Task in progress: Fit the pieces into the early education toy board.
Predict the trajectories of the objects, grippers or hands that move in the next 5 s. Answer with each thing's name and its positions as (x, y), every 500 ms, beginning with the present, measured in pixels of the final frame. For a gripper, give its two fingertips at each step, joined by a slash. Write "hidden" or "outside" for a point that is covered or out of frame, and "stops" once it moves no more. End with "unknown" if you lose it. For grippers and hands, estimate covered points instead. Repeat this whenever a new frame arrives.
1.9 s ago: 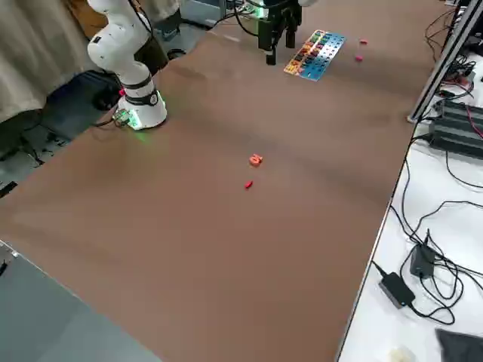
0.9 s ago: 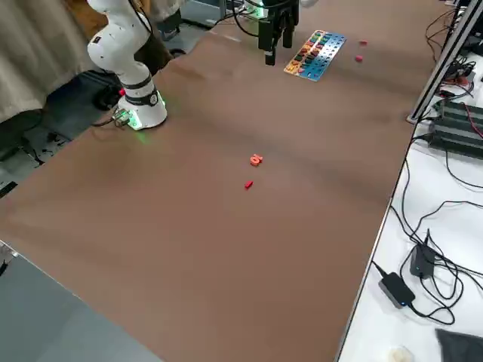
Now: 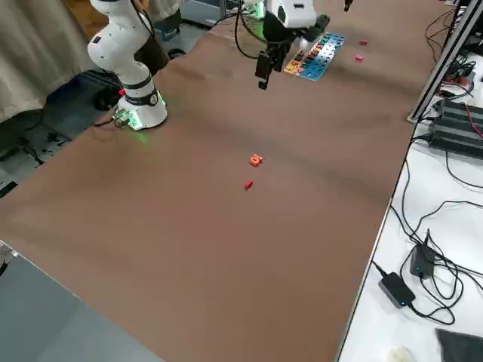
blue puzzle board: (315, 55) (315, 55) (314, 56) (311, 60) (307, 66) (302, 76) (296, 85) (289, 95) (285, 100) stops
left gripper: (263, 89)/(278, 71) (263, 96)/(278, 78) (264, 103)/(278, 85) (266, 111)/(279, 94) (267, 118)/(279, 101) (265, 115)/(277, 99) (263, 119)/(274, 104) (261, 134)/(270, 121) (259, 147)/(267, 135) (257, 158)/(266, 146) (255, 166)/(265, 155)
right gripper: (346, 11)/(348, 9) (339, 24)/(341, 22) (333, 35)/(335, 33) (328, 39)/(330, 37) (324, 45)/(326, 42) (321, 53)/(323, 50) (316, 60)/(318, 58) (311, 67)/(313, 65) (314, 67)/(317, 64) (332, 56)/(334, 52) (346, 48)/(349, 44)

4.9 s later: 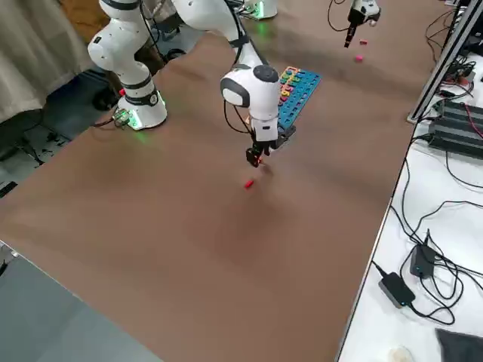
orange number piece: (256, 160) (256, 160) (256, 160) (257, 160) (257, 160) (257, 160) (257, 160) (256, 159) (256, 159) (259, 149) (267, 125)
pink puzzle piece: (358, 58) (358, 58) (358, 58) (358, 58) (358, 58) (358, 58) (358, 58) (341, 59) (323, 59) (308, 61) (298, 64)
left gripper: (255, 166)/(265, 155) (254, 165)/(263, 155) (254, 164)/(261, 156) (253, 164)/(260, 157) (253, 164)/(260, 157) (253, 163)/(259, 157) (253, 163)/(259, 158) (253, 162)/(259, 157) (253, 162)/(258, 156) (256, 152)/(261, 147) (264, 128)/(269, 123)
right gripper: (346, 48)/(349, 43) (349, 51)/(352, 47) (353, 55)/(356, 51) (357, 59)/(360, 54) (357, 60)/(360, 56) (357, 60)/(360, 57) (358, 60)/(360, 57) (340, 60)/(342, 57) (322, 61)/(325, 58) (307, 62)/(310, 59) (297, 65)/(299, 62)

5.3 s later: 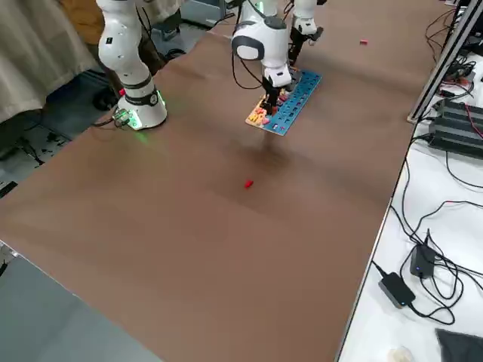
left gripper: (269, 114)/(273, 109) (269, 115)/(273, 110) (268, 116)/(272, 111) (268, 118)/(272, 112) (268, 118)/(272, 113) (267, 118)/(272, 113) (268, 118)/(273, 112) (269, 117)/(274, 112) (270, 116)/(275, 111) (264, 128)/(268, 122) (255, 147)/(259, 141)

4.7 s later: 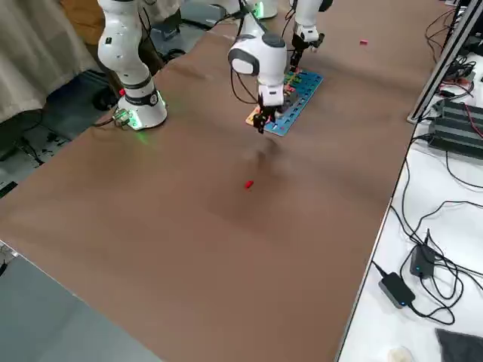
red bar piece: (248, 184) (248, 184) (248, 184) (248, 184) (248, 184) (248, 184) (248, 184) (249, 184) (249, 183) (250, 182) (256, 176)
left gripper: (261, 133)/(266, 127) (251, 157)/(254, 150) (246, 172)/(249, 165) (241, 185)/(246, 179) (243, 186)/(248, 180) (244, 187)/(250, 180) (245, 188)/(252, 181) (245, 188)/(252, 181) (246, 187)/(252, 182) (247, 186)/(252, 181) (253, 179)/(258, 174)
right gripper: (292, 72)/(295, 68) (293, 72)/(296, 67) (302, 66)/(305, 61) (312, 58)/(315, 54) (331, 53)/(334, 49) (349, 48)/(352, 44) (363, 44)/(366, 40) stops

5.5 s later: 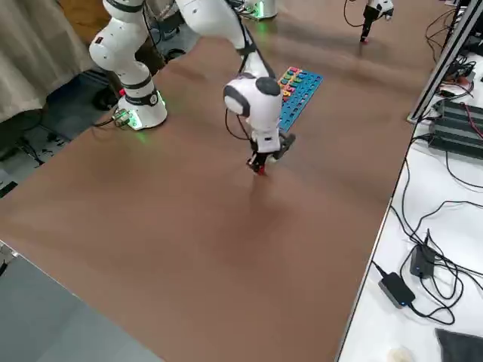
red bar piece: (261, 170) (267, 154) (272, 138) (276, 124) stops
small red puzzle piece: (363, 42) (363, 42) (363, 42) (363, 42) (359, 42) (332, 51) (318, 59) (308, 67) (303, 72) stops
left gripper: (258, 173)/(263, 168) (264, 156)/(269, 152) (270, 140)/(275, 135) (274, 127)/(279, 122) stops
right gripper: (361, 42)/(365, 38) (362, 43)/(365, 39) (362, 43)/(365, 40) (362, 43)/(365, 40) (357, 43)/(360, 40) (329, 52)/(332, 49) (316, 61)/(318, 58) (307, 68)/(309, 65) (301, 73)/(304, 70) stops

